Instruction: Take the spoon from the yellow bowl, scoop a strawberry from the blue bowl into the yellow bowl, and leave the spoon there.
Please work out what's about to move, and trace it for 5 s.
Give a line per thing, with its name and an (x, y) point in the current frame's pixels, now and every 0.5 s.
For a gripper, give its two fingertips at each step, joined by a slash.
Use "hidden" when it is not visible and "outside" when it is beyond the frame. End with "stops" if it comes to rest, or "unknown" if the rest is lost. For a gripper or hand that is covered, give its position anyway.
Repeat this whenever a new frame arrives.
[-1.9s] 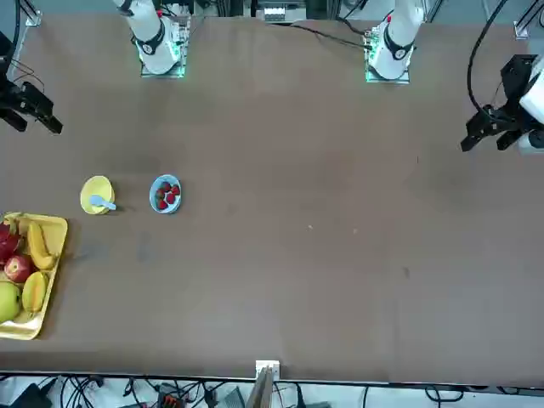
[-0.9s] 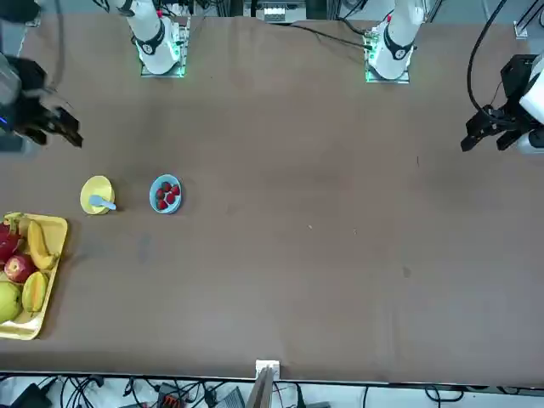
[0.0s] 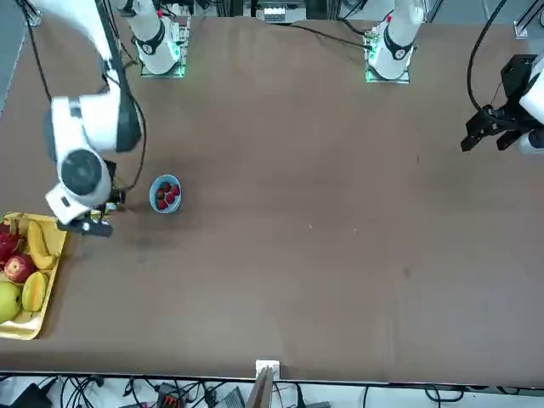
left gripper: (121, 201)/(100, 197) (90, 203)/(91, 197) (97, 209)/(99, 201) (97, 207)/(99, 200) stops

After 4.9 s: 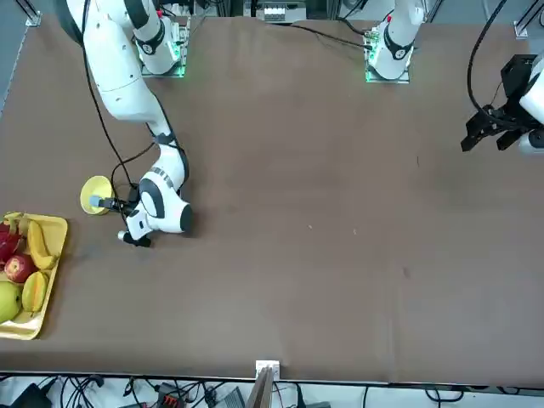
light blue spoon: (101, 201) (101, 201) (101, 201) (101, 201) (100, 201) (96, 201) (91, 201) (88, 199) (105, 184) hidden hidden
left gripper: (99, 205)/(100, 200) (99, 205)/(100, 200) (99, 205)/(100, 200) (99, 205)/(100, 201) (99, 206)/(100, 201) (94, 205)/(96, 201) (88, 204)/(90, 200) (83, 201)/(85, 197) (100, 186)/(101, 181) (135, 177)/(137, 174) (151, 182)/(155, 178)

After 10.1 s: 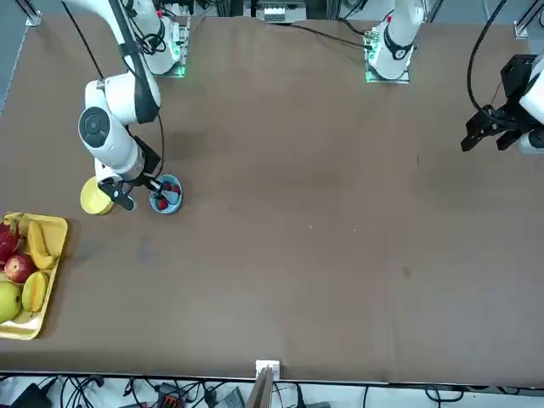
left gripper: (160, 192)/(163, 189) (161, 190)/(165, 187) (162, 190)/(166, 186) (162, 189)/(166, 186) (163, 188)/(167, 186) (164, 187)/(168, 185) (165, 187)/(169, 186) (166, 188)/(169, 186) (167, 189)/(171, 188) stops

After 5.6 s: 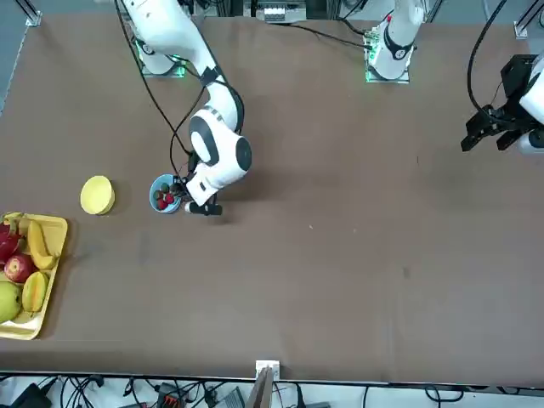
light blue spoon: (173, 196) (172, 194) (171, 192) (169, 190) (166, 188) (163, 186) (148, 185) (133, 183) (116, 183) (98, 184) (97, 187)
red strawberry: (169, 198) (167, 196) (166, 194) (163, 192) (160, 189) (157, 187) (142, 185) (127, 183) (110, 182) (93, 184) (91, 188)
left gripper: (173, 190)/(175, 193) (173, 188)/(175, 192) (173, 186)/(175, 190) (171, 184)/(174, 189) (169, 183)/(171, 188) (167, 181)/(168, 186) (151, 180)/(152, 185) (135, 180)/(136, 185) (117, 180)/(118, 186) (99, 183)/(99, 188) (98, 189)/(99, 191)

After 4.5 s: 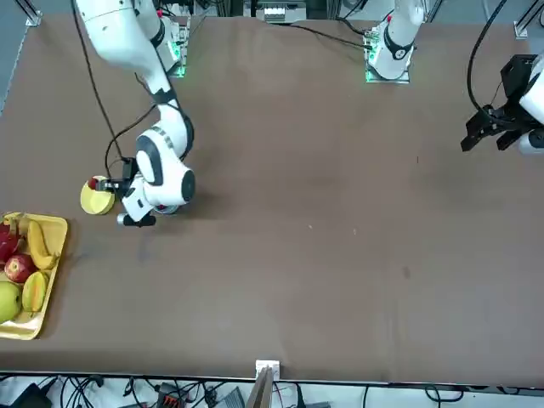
light blue spoon: (98, 184) (97, 187) (96, 190) (98, 192) (101, 192) (104, 193) stops
red strawberry: (93, 184) (91, 188) (89, 193) (88, 196) hidden hidden hidden hidden hidden hidden hidden
left gripper: (99, 183)/(99, 188) (98, 189)/(99, 191) (97, 194)/(99, 194) (97, 198)/(99, 196) (98, 199)/(101, 196) stops

